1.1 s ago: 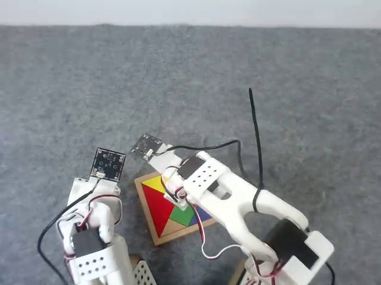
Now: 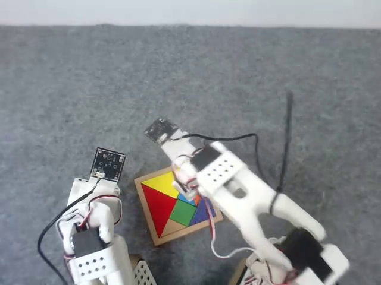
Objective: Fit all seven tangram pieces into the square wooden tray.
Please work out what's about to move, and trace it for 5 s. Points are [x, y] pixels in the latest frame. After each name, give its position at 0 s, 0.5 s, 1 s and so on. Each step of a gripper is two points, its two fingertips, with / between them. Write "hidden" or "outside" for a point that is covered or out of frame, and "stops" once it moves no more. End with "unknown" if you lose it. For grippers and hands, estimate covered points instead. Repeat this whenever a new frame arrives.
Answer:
right gripper: [185, 173]/[189, 168] [229, 171]/[234, 168] [258, 178]/[264, 176] [263, 188]/[268, 187] stops

